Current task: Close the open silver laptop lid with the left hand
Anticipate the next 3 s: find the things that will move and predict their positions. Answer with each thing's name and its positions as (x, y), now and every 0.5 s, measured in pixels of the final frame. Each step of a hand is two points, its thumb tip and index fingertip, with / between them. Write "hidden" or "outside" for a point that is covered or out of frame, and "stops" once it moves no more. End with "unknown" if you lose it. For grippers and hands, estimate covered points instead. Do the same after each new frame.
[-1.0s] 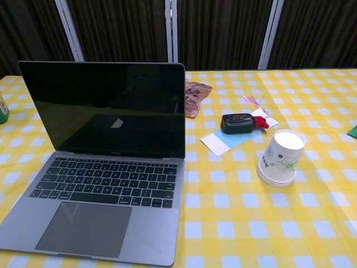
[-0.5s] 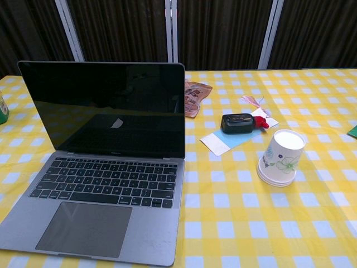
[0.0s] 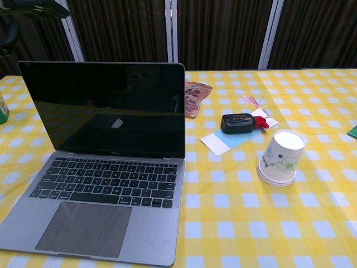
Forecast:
silver laptop: (100, 162) (100, 162) (98, 164) (95, 182) (91, 207) (96, 208) (96, 209)
left robot hand: (14, 23)/(68, 15) (60, 43)/(94, 64) (46, 45)/(81, 71) (22, 80)/(59, 106) (24, 142)/(60, 170) (55, 183)/(83, 209) (45, 130)/(85, 149)

